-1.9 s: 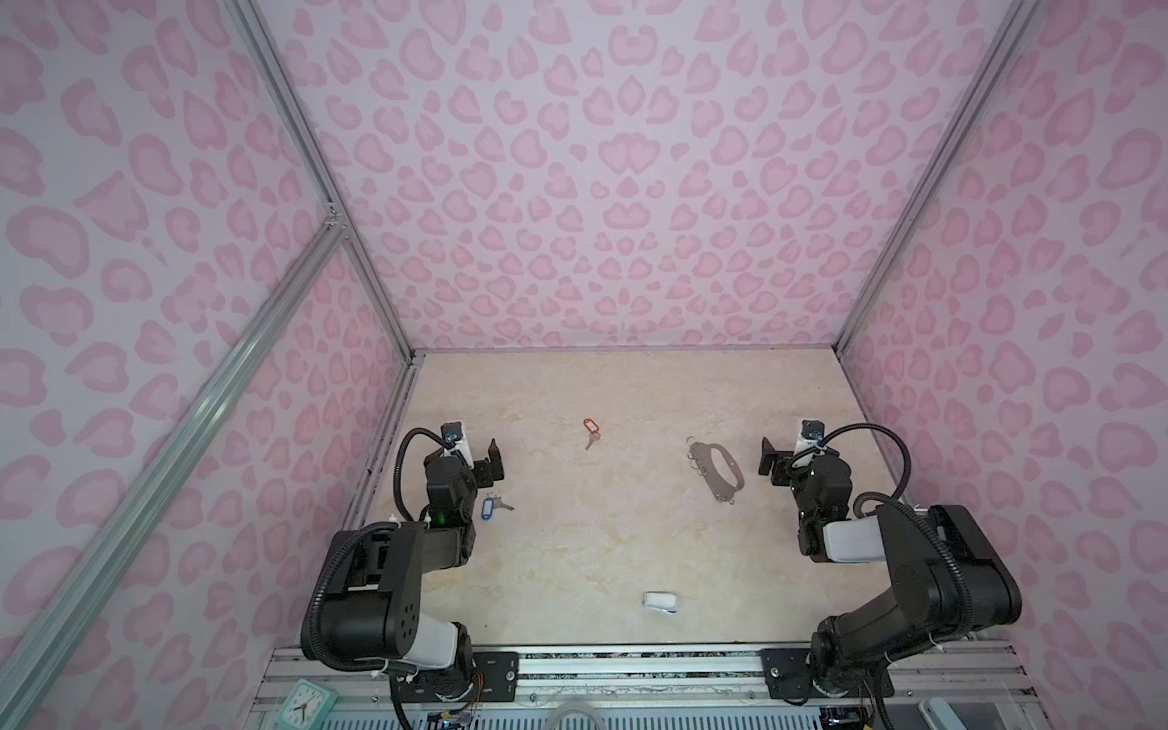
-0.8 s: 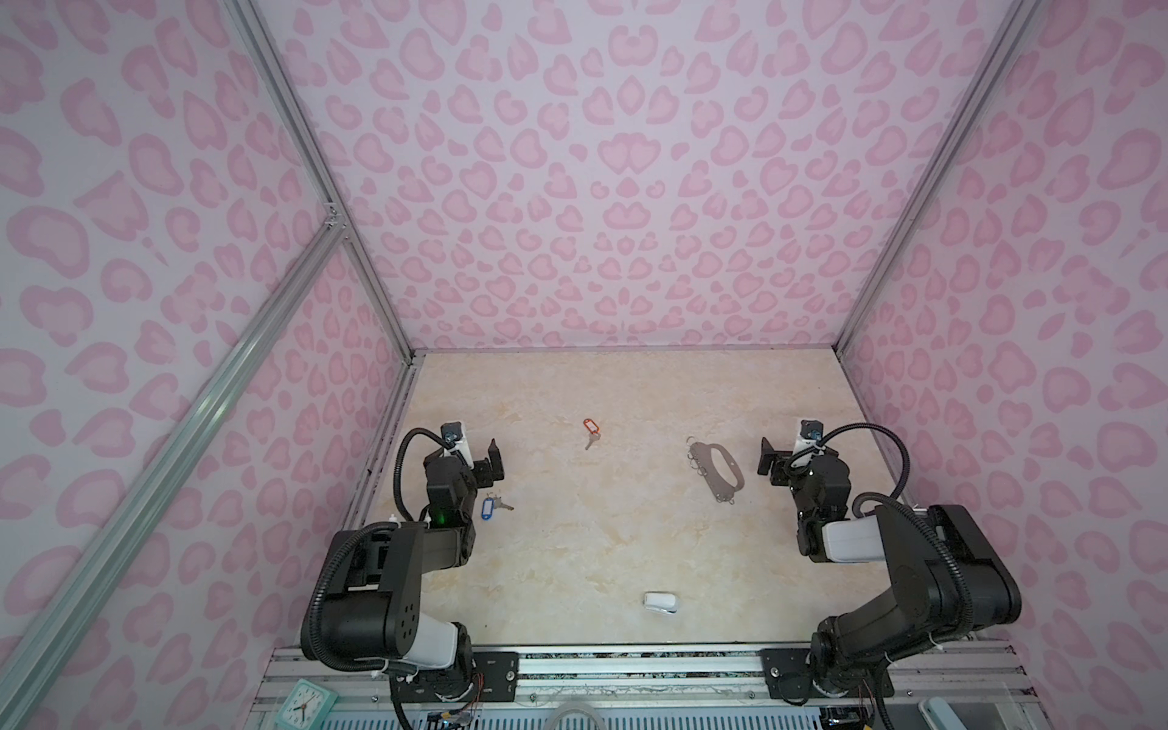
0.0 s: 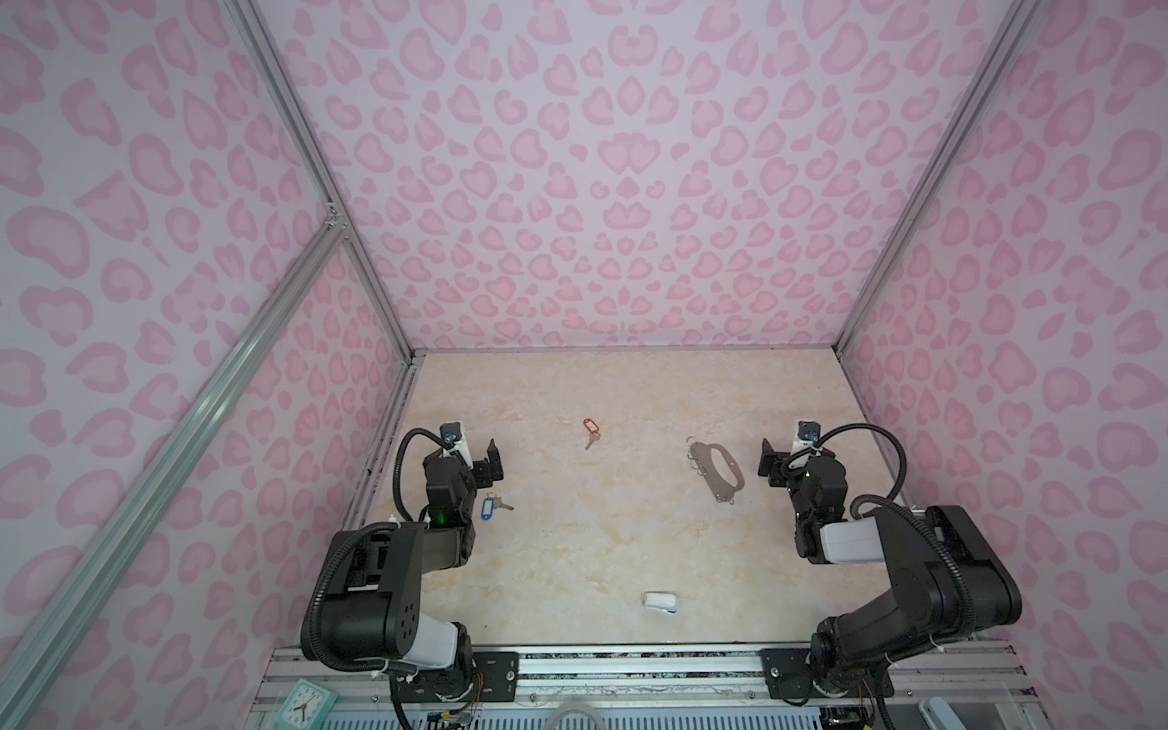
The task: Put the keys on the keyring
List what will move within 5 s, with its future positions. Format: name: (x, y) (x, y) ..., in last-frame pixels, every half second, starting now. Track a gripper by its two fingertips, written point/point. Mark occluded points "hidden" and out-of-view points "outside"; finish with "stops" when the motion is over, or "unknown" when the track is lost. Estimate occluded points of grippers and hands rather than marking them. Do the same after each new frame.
perforated metal keyring plate: (715, 471) (715, 471) (715, 471) (715, 471) (715, 471) (715, 471) (691, 483) (681, 487) stops
robot's left gripper: (447, 447)/(491, 442) (448, 392)/(493, 387) (522, 414)/(562, 412) (539, 414)/(576, 415) (543, 412)/(580, 414) (546, 403)/(583, 406) (548, 406)/(584, 409) (552, 396)/(588, 398) (550, 399)/(586, 398) (554, 407)/(586, 407) (554, 409)/(585, 410)
robot's right gripper: (767, 441)/(809, 443) (735, 405)/(773, 398) (700, 449)/(735, 442) (697, 456)/(733, 456) (690, 461)/(724, 463) (681, 470)/(714, 470) (650, 488)/(682, 485) (659, 467)/(688, 450) (675, 438)/(684, 424) (670, 446)/(675, 432) (665, 449)/(669, 437)

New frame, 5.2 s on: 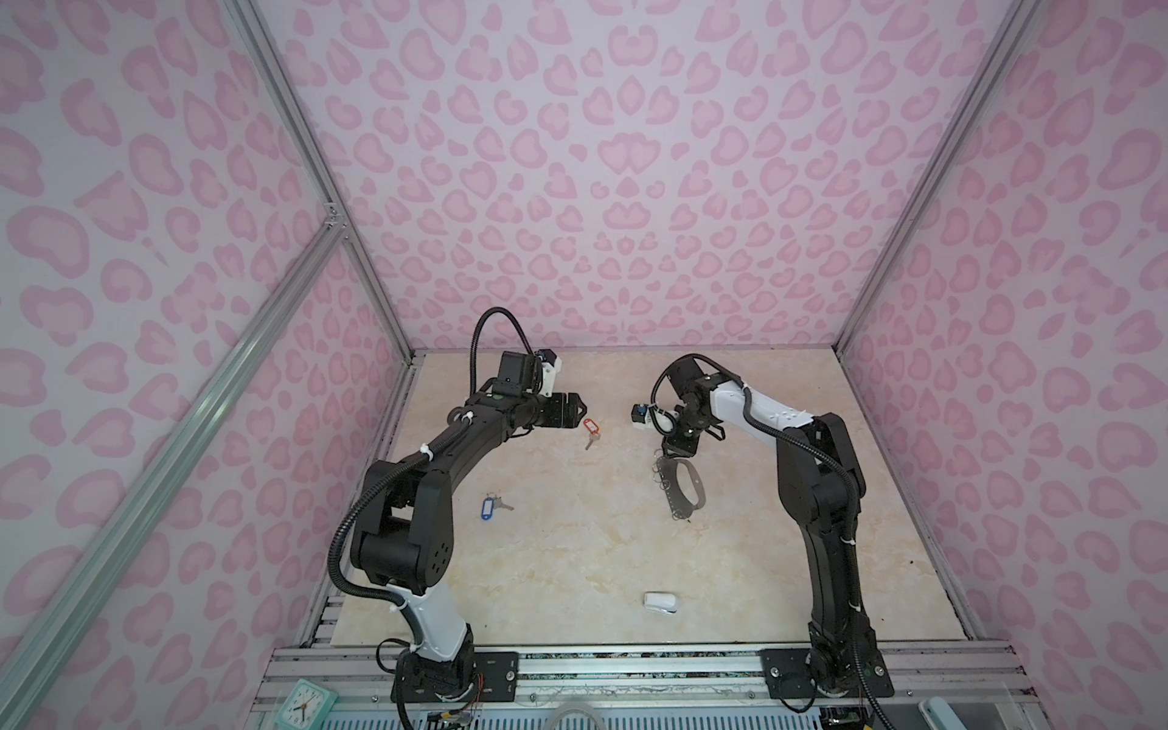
robot's left gripper: (554, 409)/(585, 410) (553, 416)/(585, 417) (553, 420)/(585, 420) (554, 420)/(585, 421) (556, 421)/(586, 421) (558, 423)/(588, 423) (568, 438)/(594, 444) (600, 449)/(611, 465) (616, 457)/(625, 477) stops
robot's right gripper: (667, 456)/(670, 443) (662, 460)/(665, 446) (661, 462)/(664, 447) (660, 461)/(662, 453) (664, 460)/(664, 459) (669, 464)/(669, 464) (668, 468)/(668, 467) (653, 469)/(653, 469) stops

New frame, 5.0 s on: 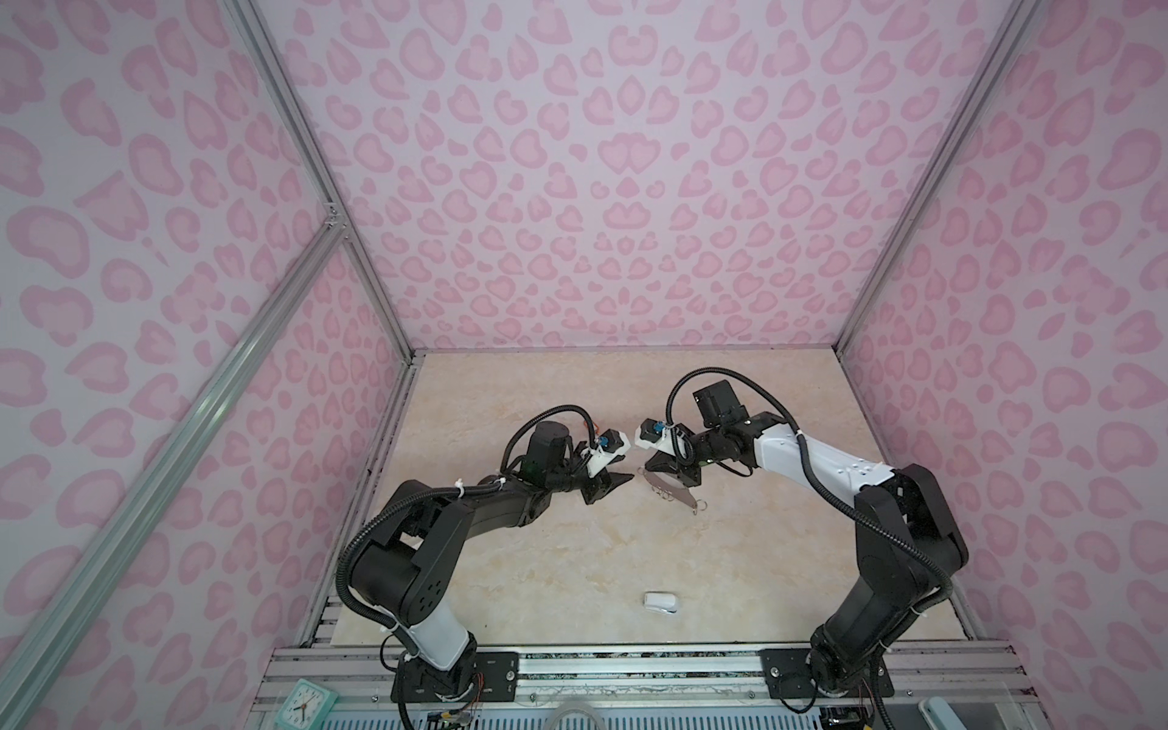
perforated metal keyring plate: (672, 485) (671, 485) (670, 484) (669, 485) (655, 489) (648, 490) stops

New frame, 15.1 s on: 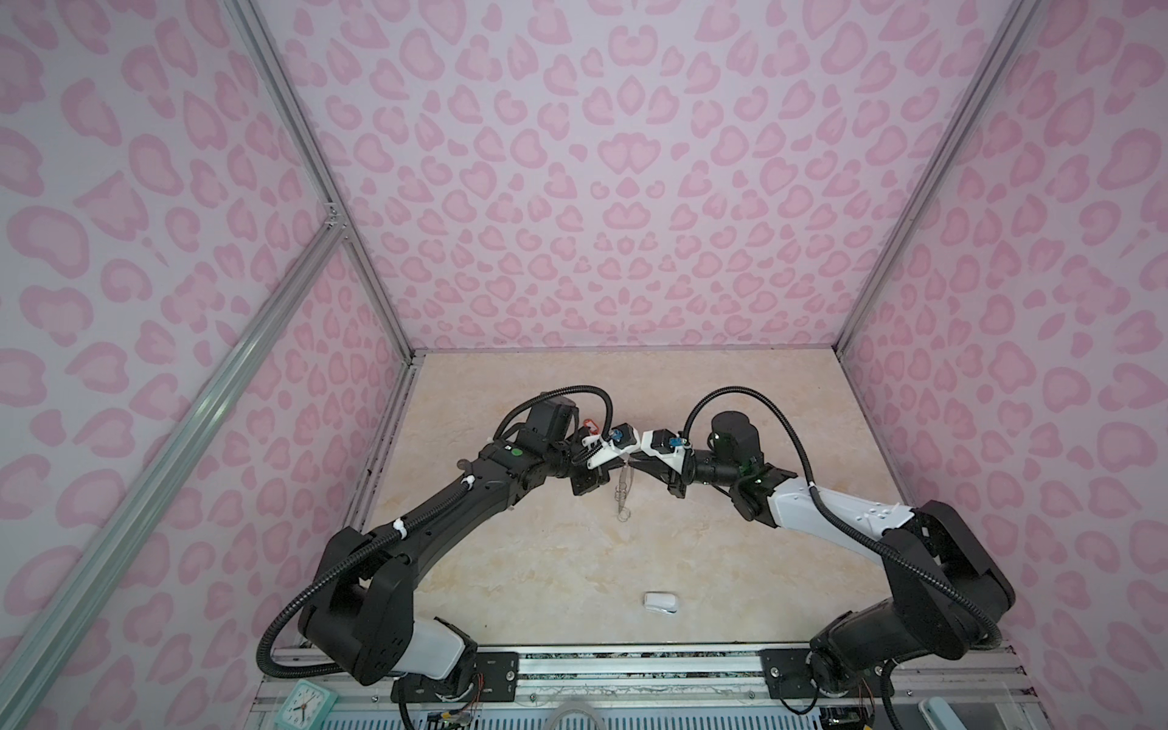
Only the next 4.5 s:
robot's left gripper: (623, 463)/(623, 464) (623, 463)/(623, 464) (604, 448)/(609, 460) (611, 452)/(614, 463) (620, 459)/(622, 467) (626, 458)/(626, 459) (623, 462)/(623, 463) (624, 465)/(624, 465) (625, 468)/(625, 468) (609, 453)/(613, 466)

